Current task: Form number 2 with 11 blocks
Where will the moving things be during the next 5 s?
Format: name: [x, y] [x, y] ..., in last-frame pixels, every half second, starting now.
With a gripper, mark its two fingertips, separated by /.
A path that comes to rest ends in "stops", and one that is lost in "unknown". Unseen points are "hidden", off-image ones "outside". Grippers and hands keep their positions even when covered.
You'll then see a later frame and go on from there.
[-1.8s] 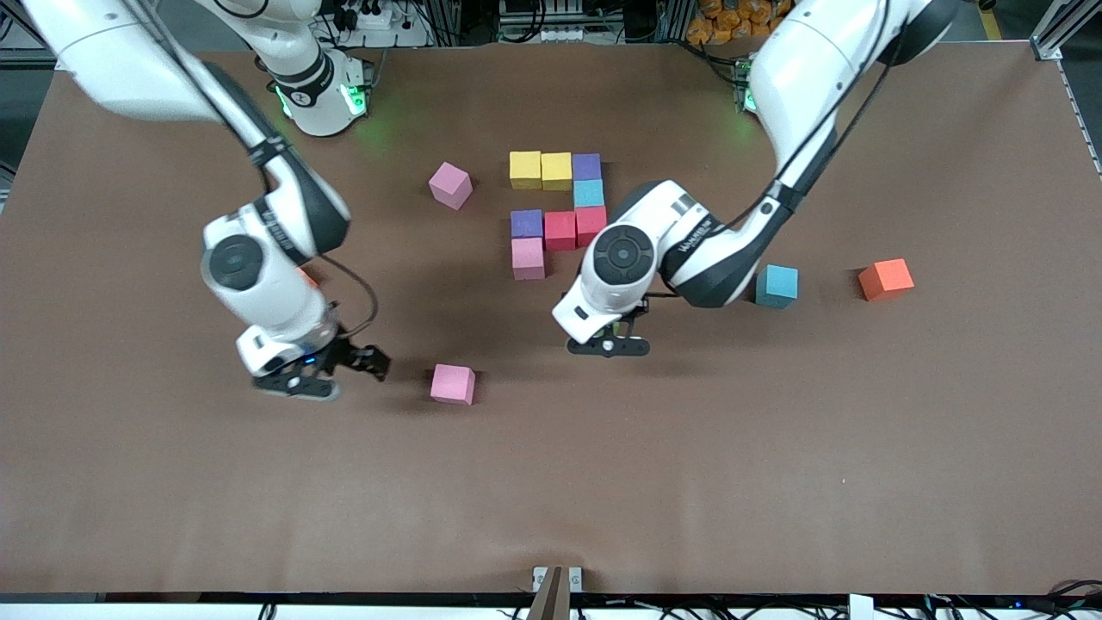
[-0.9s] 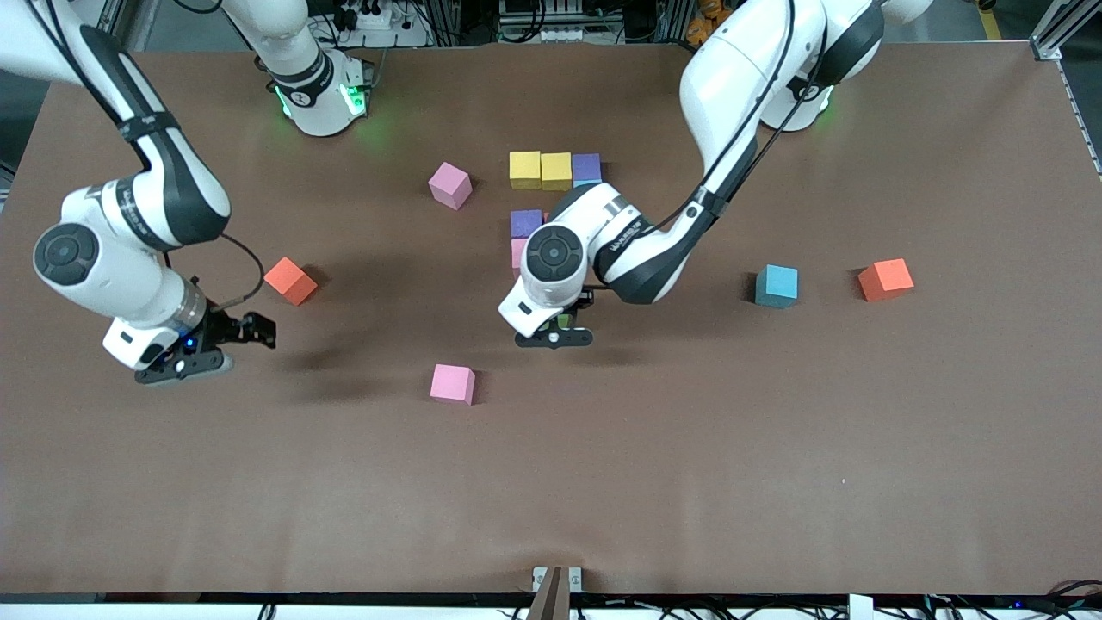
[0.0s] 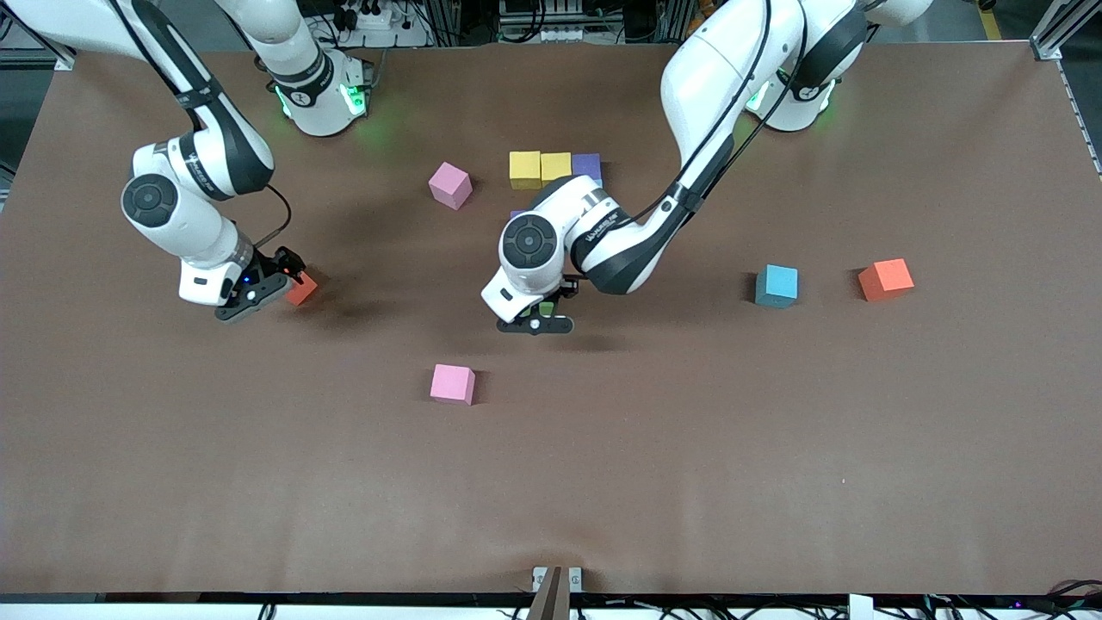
robot's left gripper: [526, 295]/[552, 295] [522, 290]/[548, 290] [518, 287]/[544, 287] [516, 287]/[541, 287] [514, 290]/[540, 289] [503, 291]/[547, 289] [532, 297]/[583, 291] [658, 306]/[712, 287] [758, 281]/[813, 268] [780, 267]/[833, 260] [789, 264]/[839, 262]

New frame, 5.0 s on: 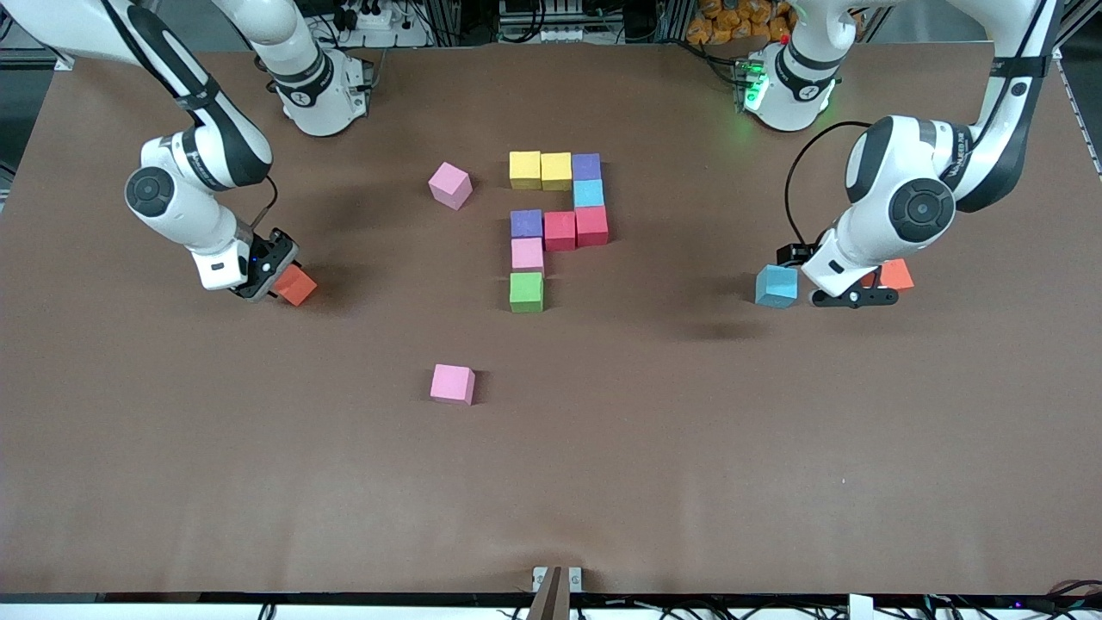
orange block: [294, 284] [293, 286] [290, 300] [316, 307] [402, 298] [476, 297] [514, 292] [552, 287] [577, 283] [577, 287] [569, 295]
robot's left gripper: [788, 264]/[838, 262] [780, 265]/[828, 267] [770, 274]/[817, 277] [763, 278]/[808, 282] [762, 281]/[806, 284] [766, 281]/[804, 283] [774, 285]/[800, 286] [786, 279]/[812, 278] [787, 276]/[812, 269] [786, 281]/[808, 268] [781, 291]/[799, 273]
robot's right gripper: [272, 293]/[294, 266] [275, 292]/[292, 271] [270, 305]/[286, 284] [295, 312]/[315, 288] [379, 296]/[403, 275] [458, 299]/[481, 279] [501, 295]/[523, 275] [553, 292]/[567, 267] [568, 288]/[572, 261] [574, 292]/[576, 267] [566, 300]/[568, 276]

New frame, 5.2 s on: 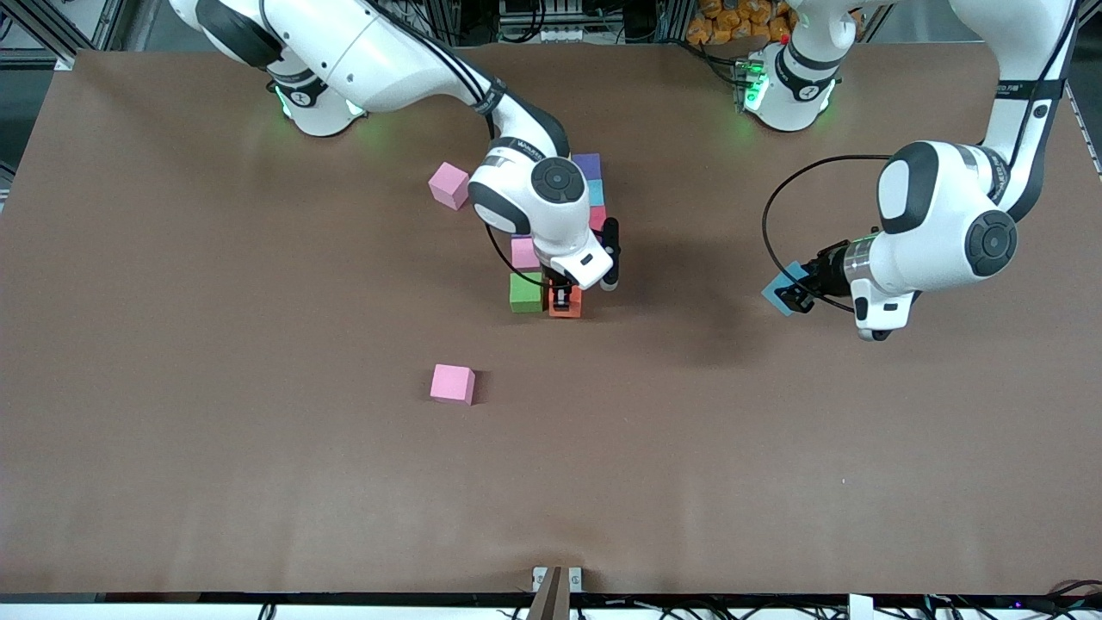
light blue block: [787, 289] [789, 291] [790, 293] [790, 293] [790, 293] [790, 293] [786, 293] [781, 293] [776, 292] [769, 292] [755, 293]
robot's left gripper: [780, 295]/[796, 275] [781, 298]/[796, 277] [784, 300]/[798, 278] [783, 300]/[797, 278] [785, 301]/[799, 279] [784, 301]/[798, 279] [777, 300]/[791, 278] [776, 301]/[789, 278] [770, 302]/[782, 278] [764, 301]/[775, 277] [749, 305]/[758, 279]

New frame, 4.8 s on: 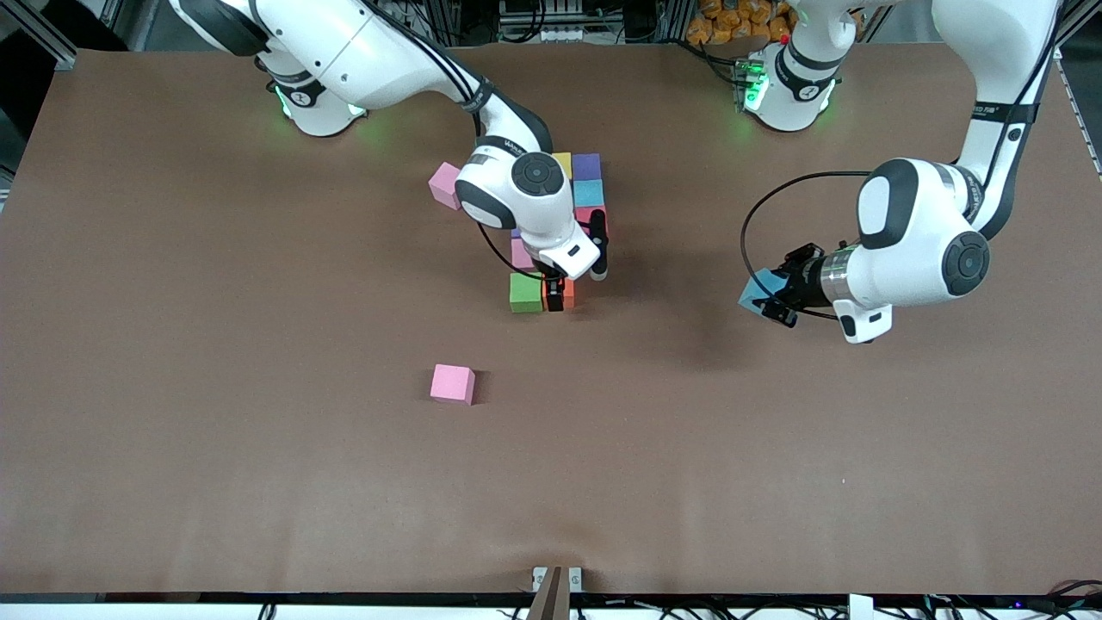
light blue block: [764, 293] [731, 297] [689, 307] [655, 310] [631, 307] [611, 303] [598, 298] [592, 295] stops
robot's left gripper: [757, 304]/[767, 279] [727, 309]/[733, 282] [684, 325]/[685, 298] [649, 325]/[648, 298] [625, 318]/[622, 293] [609, 314]/[605, 289] [597, 311]/[592, 287] [588, 307]/[584, 283] stops
robot's right gripper: [557, 306]/[557, 266] [556, 302]/[557, 261] [524, 266]/[533, 220] [374, 309]/[412, 261] [170, 284]/[245, 255] [67, 247]/[151, 235] [40, 225]/[116, 220] [21, 221]/[96, 218] [17, 221]/[92, 218] stops

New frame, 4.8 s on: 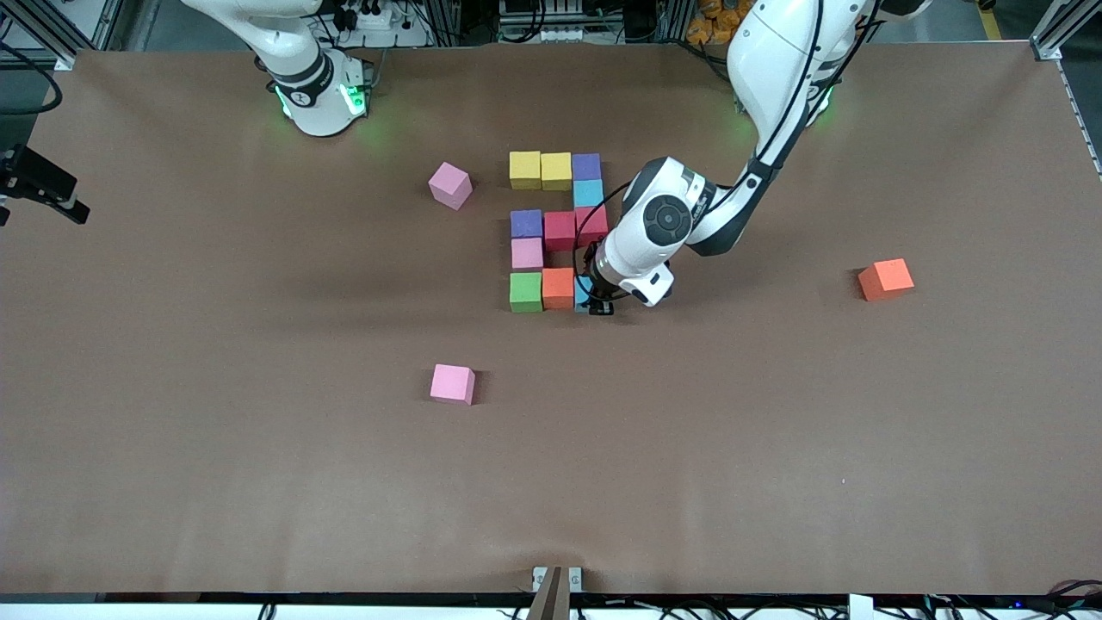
robot's left gripper: [586, 305]/[583, 281] [586, 301]/[583, 278] [593, 302]/[589, 261] [599, 311]/[596, 268] [606, 310]/[602, 264] [632, 319]/[644, 271] [686, 326]/[724, 289] [761, 313]/[816, 289] [836, 293]/[901, 278] [915, 243]/[990, 233] [935, 219]/[1011, 217]
robot's right gripper: [10, 220]/[85, 218] [10, 220]/[84, 218] [10, 220]/[84, 218] [10, 220]/[84, 218] [9, 220]/[84, 218] [4, 219]/[79, 217] [30, 224]/[106, 219] stops

